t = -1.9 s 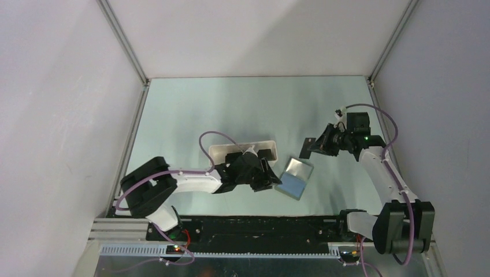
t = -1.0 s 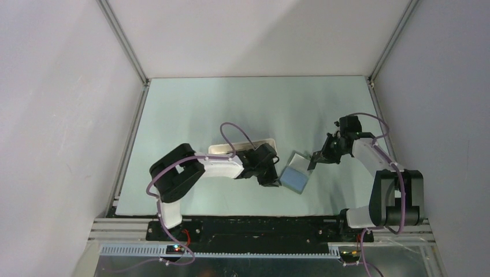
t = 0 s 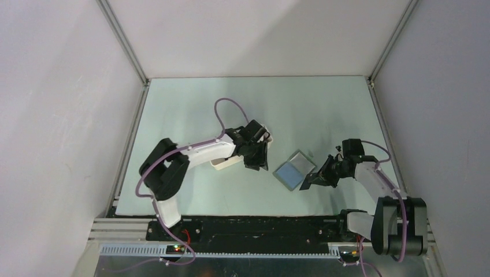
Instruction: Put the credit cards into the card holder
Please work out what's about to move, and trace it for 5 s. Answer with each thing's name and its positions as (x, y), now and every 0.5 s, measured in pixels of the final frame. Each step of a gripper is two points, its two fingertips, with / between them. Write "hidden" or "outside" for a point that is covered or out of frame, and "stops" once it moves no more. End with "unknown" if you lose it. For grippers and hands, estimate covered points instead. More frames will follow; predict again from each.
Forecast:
black credit card: (308, 181) (314, 165) (321, 149) (325, 147) (329, 149) (307, 154) (300, 168) stops
robot's left gripper: (260, 169)/(267, 168) (257, 168)/(265, 168) (288, 179)/(293, 179) (297, 192)/(297, 192) (292, 188)/(292, 188) (271, 173)/(271, 173) (262, 167)/(262, 167) (265, 158)/(265, 158) (268, 161)/(269, 161) stops
robot's right gripper: (309, 181)/(309, 181) (292, 179)/(292, 179) (318, 148)/(318, 148) (332, 148)/(332, 148) (332, 150)/(332, 150) (307, 154)/(307, 154) (302, 167)/(302, 167) stops

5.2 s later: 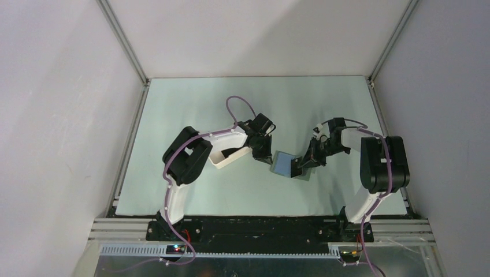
black credit card: (296, 167) (295, 162) (292, 161) (298, 158) (297, 152) (295, 152) (294, 157) (293, 162) (290, 164) (284, 165) (284, 165)
robot's right gripper: (298, 167)/(298, 167) (297, 162)/(297, 162) (294, 160)/(294, 160) (301, 158)/(301, 158) (300, 151)/(300, 151) (297, 152)/(297, 152) (296, 156)/(296, 156) (296, 163)/(296, 163) (294, 164)/(294, 164) (284, 165)/(287, 166) (278, 162)/(287, 167)

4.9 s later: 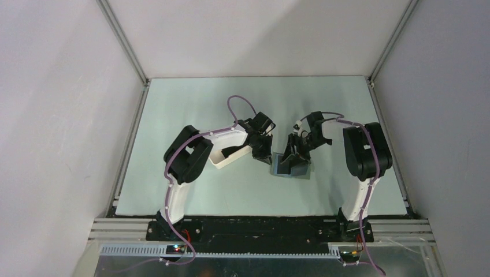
black credit card: (284, 165) (285, 165) (289, 167) (289, 167) (290, 167) (290, 167) (283, 166) (270, 163) (272, 163) hidden hidden
card holder with blue sleeves: (291, 165) (293, 166) (297, 166) (297, 166) (297, 166) (297, 166) (289, 165) (274, 164) stops
robot's left gripper: (271, 163)/(271, 163) (269, 164)/(269, 164) (268, 161)/(273, 160) (278, 164)/(283, 162) (282, 167)/(286, 165) (287, 163)/(290, 162) (283, 164)/(283, 164) (265, 159)/(265, 159) (275, 163)/(280, 163) (286, 165)/(294, 164) (282, 164)/(292, 162)
robot's right gripper: (281, 163)/(288, 167) (274, 161)/(289, 167) (281, 162)/(297, 166) (288, 162)/(294, 163) (296, 168)/(296, 168) (296, 168)/(296, 168) (295, 163)/(295, 163) (296, 155)/(297, 155) (293, 157)/(294, 158) (300, 155)/(300, 155) (298, 155)/(299, 155)

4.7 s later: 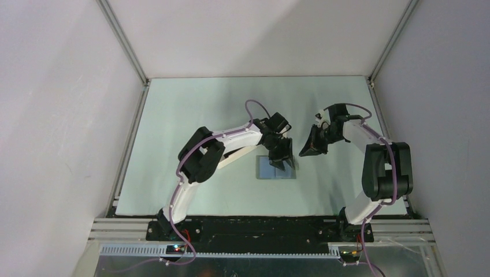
robot's left gripper: (285, 169)/(294, 168) (278, 153)/(288, 149) (235, 139)/(244, 134) (217, 155)/(226, 151) (221, 152)/(227, 150) (227, 146)/(231, 144) (225, 150)/(229, 148) (229, 150)/(229, 150) stops
robot's right gripper: (300, 155)/(300, 155) (297, 153)/(298, 154) (272, 129)/(277, 130) (245, 133)/(253, 134) (241, 138)/(251, 139) (240, 141)/(247, 143) (241, 140)/(248, 142) (239, 138)/(242, 139) (242, 136)/(247, 138) (244, 133)/(260, 134) (247, 134)/(262, 135)

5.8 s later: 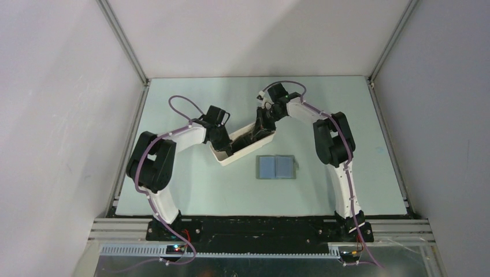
robot's right gripper: (252, 137)/(252, 137) (253, 129)/(253, 129) (256, 129)/(261, 130) (264, 126)/(266, 126) (257, 126)/(263, 127) (244, 138)/(250, 138) (245, 140)/(251, 140) (243, 140)/(251, 140) (243, 138)/(249, 139) (241, 137)/(249, 138) (243, 137)/(244, 137)

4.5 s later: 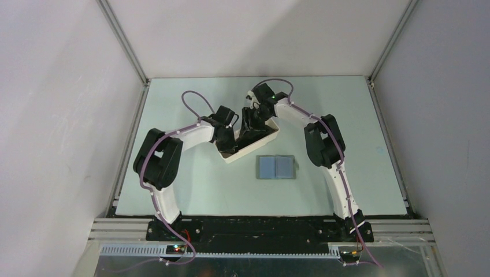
robot's left gripper: (234, 153)/(234, 153) (235, 153)/(235, 153) (236, 153)/(236, 153) (235, 146)/(235, 145) (229, 149)/(229, 149) (237, 149)/(237, 149) (241, 145)/(241, 145) (241, 144)/(241, 144) (229, 142)/(236, 140) (235, 145)/(239, 144) (237, 146)/(240, 145)
robot's right gripper: (240, 137)/(248, 138) (244, 137)/(244, 137) (243, 134)/(243, 134) (247, 130)/(252, 131) (245, 137)/(256, 138) (245, 136)/(258, 138) (251, 136)/(252, 137) (253, 132)/(258, 134) (260, 116)/(274, 121) (257, 123)/(272, 125) (263, 126)/(266, 126)

